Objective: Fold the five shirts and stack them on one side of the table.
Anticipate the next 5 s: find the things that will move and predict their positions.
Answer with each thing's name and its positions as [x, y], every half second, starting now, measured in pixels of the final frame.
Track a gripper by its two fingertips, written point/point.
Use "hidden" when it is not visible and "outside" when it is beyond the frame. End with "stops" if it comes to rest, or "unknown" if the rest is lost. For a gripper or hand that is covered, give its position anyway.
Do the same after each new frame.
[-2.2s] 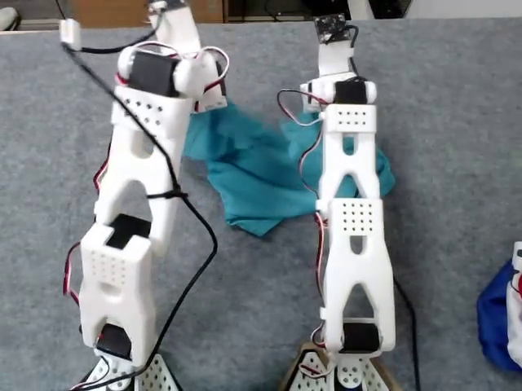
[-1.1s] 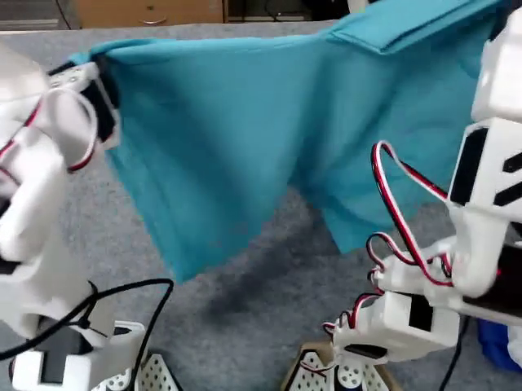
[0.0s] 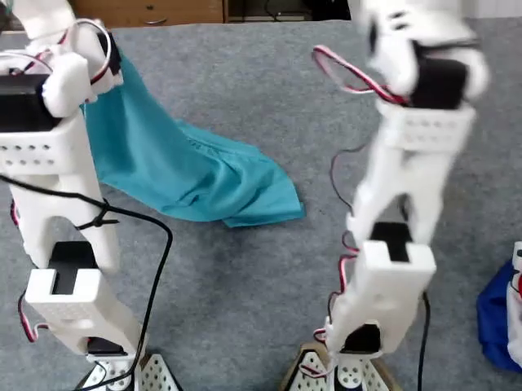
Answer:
teal printed T-shirt: [170, 159] [190, 171] [191, 176] [186, 175] [197, 186] [219, 209] [227, 216] [224, 216] [229, 205] [241, 178] [238, 214]
left gripper: [98, 62]/[108, 60] [127, 139]/[137, 138] [135, 198]/[144, 199] [132, 225]/[140, 227] [132, 226]/[140, 228] [122, 227]/[131, 229] [108, 236]/[117, 237] [108, 251]/[117, 252] [107, 247]/[116, 248] [106, 239]/[115, 240] [106, 235]/[115, 236]
right gripper: [377, 54]/[401, 53] [282, 120]/[306, 116] [246, 163]/[270, 157] [257, 173]/[274, 168] [292, 194]/[301, 191] [322, 238]/[338, 233] [279, 214]/[302, 206] [186, 176]/[204, 167] [216, 150]/[226, 145] [274, 80]/[284, 77] [312, 179]/[322, 176]

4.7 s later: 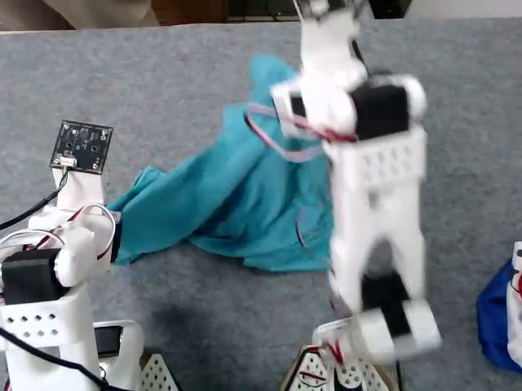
teal printed T-shirt: [249, 187] [230, 233] [233, 242] [236, 246] [237, 245] [240, 208] [245, 147] [249, 101] [252, 78] [250, 139] [248, 188]
left gripper: [106, 235]/[115, 236] [106, 235]/[115, 236] [107, 235]/[116, 236] [109, 239]/[118, 240] [111, 241]/[120, 242] [89, 193]/[102, 191] [52, 112]/[73, 107] [30, 50]/[52, 47] [13, 15]/[37, 14] [19, 88]/[46, 81] [29, 145]/[58, 134]
right gripper: [292, 101]/[303, 98] [325, 231]/[334, 228] [309, 222]/[328, 219] [311, 227]/[332, 224] [320, 222]/[334, 220] [341, 147]/[353, 144] [374, 34]/[389, 29] [413, 15]/[429, 13] [442, 0]/[458, 0] [430, 0]/[446, 0] [414, 6]/[430, 5]

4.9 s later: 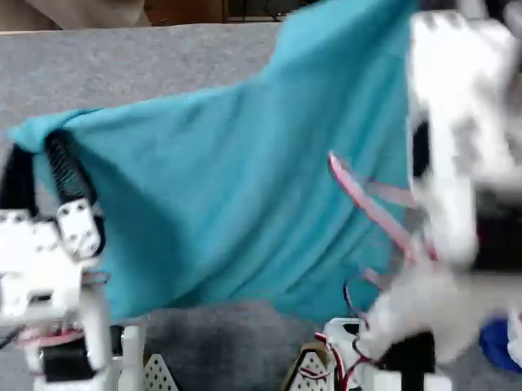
teal printed T-shirt: [249, 189] [247, 182] [245, 174] [243, 167] [248, 175] [253, 183] [258, 191] [256, 193] stops
left gripper: [23, 147]/[53, 135] [55, 137]/[78, 130] [88, 128]/[104, 124] [121, 119]/[129, 119] [130, 158]/[139, 158] [140, 197]/[148, 197] [149, 236]/[158, 236] [138, 227]/[156, 221] [127, 217]/[154, 205] [126, 213]/[158, 198] [129, 212]/[161, 197]
right gripper: [420, 0]/[436, 0] [390, 28]/[404, 27] [360, 55]/[372, 55] [330, 83]/[339, 82] [335, 111]/[344, 111] [340, 140]/[349, 139] [344, 168]/[353, 168] [358, 184]/[371, 186] [372, 200]/[389, 204] [340, 206]/[360, 206] [308, 215]/[329, 210]

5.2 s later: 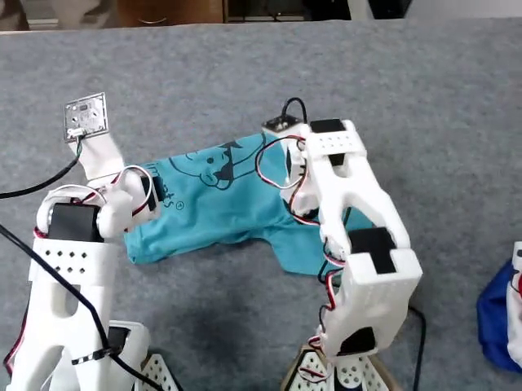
left gripper: [129, 212]/[162, 196] [129, 212]/[162, 196] [129, 212]/[162, 196] [129, 212]/[162, 196] [126, 205]/[160, 191] [126, 205]/[160, 191] [126, 205]/[160, 191] [126, 207]/[160, 193] [126, 209]/[160, 195] [123, 210]/[155, 196] [110, 209]/[138, 193]
right gripper: [304, 221]/[324, 216] [302, 217]/[322, 213] [300, 213]/[320, 209] [301, 211]/[321, 207] [303, 218]/[323, 213] [304, 252]/[325, 245] [305, 262]/[328, 257] [317, 258]/[331, 266] [328, 254]/[333, 274] [338, 254]/[339, 264] [345, 214]/[346, 223]

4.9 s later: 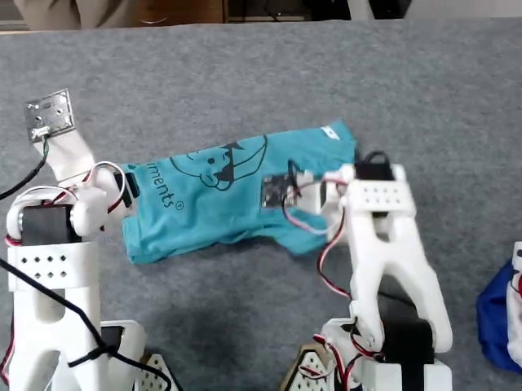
right gripper: [347, 226]/[347, 235] [340, 192]/[341, 202] [334, 181]/[335, 194] [328, 170]/[329, 185] [318, 178]/[321, 194] [306, 204]/[310, 220] [297, 196]/[301, 210] [292, 162]/[295, 175] [307, 167]/[310, 182] [304, 201]/[307, 216] [286, 193]/[290, 207]

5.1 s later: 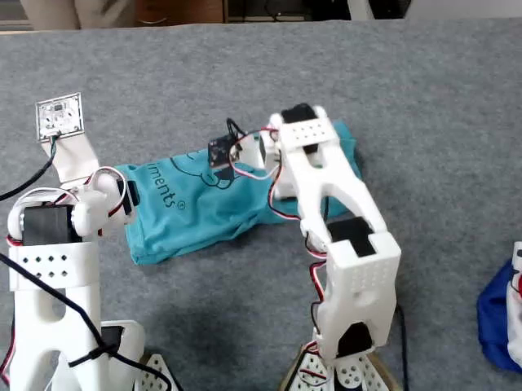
teal printed T-shirt: [245, 191] [245, 191] [245, 191] [245, 191] [245, 191] [243, 192] [201, 193] [193, 189] [227, 188] [236, 187] [239, 187]
left gripper: [108, 213]/[139, 200] [108, 213]/[139, 200] [108, 218]/[140, 208] [108, 223]/[141, 215] [117, 233]/[149, 225] [123, 233]/[136, 229] [77, 209]/[85, 205] [80, 171]/[88, 167] [195, 167]/[204, 167] [260, 167]/[268, 169] [279, 172]/[288, 175]
right gripper: [283, 187]/[286, 200] [280, 187]/[283, 200] [292, 168]/[294, 182] [303, 150]/[305, 165] [329, 157]/[330, 171] [341, 168]/[340, 182] [365, 170]/[363, 184] [417, 161]/[409, 174] [447, 158]/[438, 170] [462, 161]/[452, 173] [464, 162]/[454, 173]

